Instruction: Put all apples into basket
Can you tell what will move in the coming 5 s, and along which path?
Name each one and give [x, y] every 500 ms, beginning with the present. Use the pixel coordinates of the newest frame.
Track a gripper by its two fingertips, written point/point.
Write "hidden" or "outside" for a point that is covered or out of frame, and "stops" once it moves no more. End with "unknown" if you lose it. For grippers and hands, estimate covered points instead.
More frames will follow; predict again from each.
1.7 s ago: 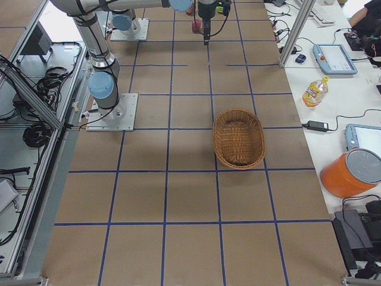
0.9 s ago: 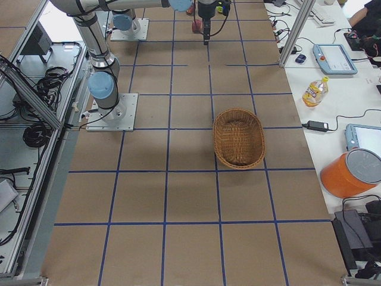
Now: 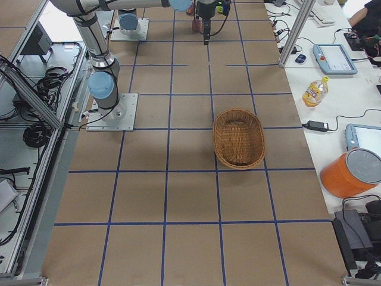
red apple: [197, 26] [198, 26] [198, 25] [200, 32] [204, 43] [205, 53] [206, 61] stops
robot's left gripper: [199, 14]/[197, 20] [197, 21]/[196, 27] [198, 23]/[197, 29] [201, 28]/[201, 34] [204, 45]/[206, 50] [204, 56]/[205, 62] [208, 54]/[210, 59] [212, 33]/[213, 38] [205, 4]/[206, 11] outside/[198, 2] outside/[195, 5]
robot's right gripper: [206, 33]/[206, 44] [206, 33]/[206, 44] [206, 33]/[206, 44] [206, 33]/[206, 44] [206, 33]/[206, 44] [206, 33]/[206, 44] [206, 33]/[206, 44] [211, 36]/[212, 47] [213, 42]/[212, 52] [208, 48]/[207, 57] [207, 55]/[207, 64]

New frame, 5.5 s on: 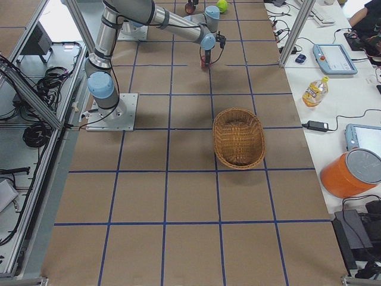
red apple: [206, 61] [214, 63] [222, 65] [230, 89] [234, 115] [235, 132] [234, 140] [233, 147] [234, 147] stops
dark red apple: [190, 9] [193, 8] [196, 6] [203, 24] [207, 42] [209, 53] [213, 60] [216, 66] stops
robot's left gripper: [190, 5]/[194, 11] [190, 5]/[193, 10] [194, 3]/[197, 8] [204, 19]/[207, 24] [208, 41]/[212, 46] [209, 54]/[213, 59] [212, 52]/[218, 58] [219, 22]/[223, 27] [215, 0]/[215, 5] outside/[214, 1] outside/[220, 5]
robot's right gripper: [206, 58]/[206, 66] [208, 57]/[208, 65] [222, 58]/[221, 67] [232, 80]/[232, 91] [234, 113]/[236, 126] [237, 139]/[241, 152] [235, 139]/[240, 154] [233, 119]/[238, 134] [226, 87]/[228, 100] [223, 61]/[223, 73] [218, 55]/[216, 66]

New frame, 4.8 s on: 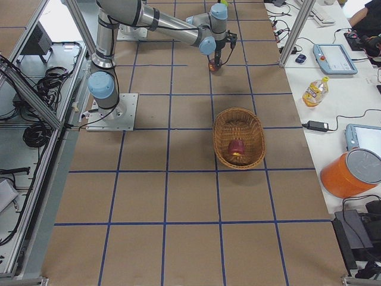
dark red apple: [215, 65] [215, 65] [215, 65] [215, 65] [223, 77] [231, 88] [236, 112] [230, 127] [226, 138] stops
green apple: [221, 6] [221, 6] [221, 6] [222, 6] [223, 15] [224, 24] [221, 42] [218, 53] [215, 61] hidden hidden
robot's left gripper: outside/[219, 4] [222, 2]/[220, 8] [222, 5]/[220, 10] [223, 4]/[221, 8] [223, 6]/[221, 10] [224, 19]/[224, 24] [220, 41]/[222, 46] [215, 54]/[218, 60] [215, 45]/[218, 53] [217, 16]/[219, 24] outside
robot's right gripper: [219, 55]/[217, 66] [216, 55]/[215, 66] [214, 59]/[214, 69] [215, 61]/[215, 70] [219, 59]/[219, 68] [230, 80]/[232, 91] [236, 109]/[240, 122] [238, 129]/[243, 142] [236, 127]/[241, 141] [233, 100]/[237, 113] [229, 70]/[229, 81]

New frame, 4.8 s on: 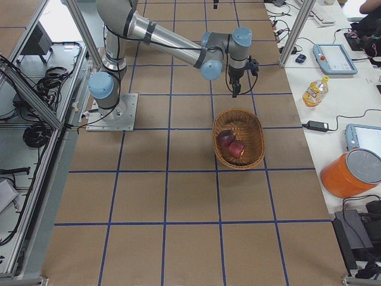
green apple: hidden hidden hidden [215, 60] [215, 59] [225, 75] [234, 94] [234, 108] [234, 122] [234, 126] [234, 126]
robot's left gripper: outside/[213, 3] outside stops
robot's right gripper: [231, 78]/[233, 90] [227, 58]/[225, 69] [220, 52]/[219, 63] [216, 55]/[217, 66] [216, 56]/[217, 65] [227, 62]/[228, 71] [237, 97]/[240, 108] [234, 116]/[239, 128] [232, 108]/[239, 122] [224, 70]/[227, 84] [212, 39]/[212, 52]

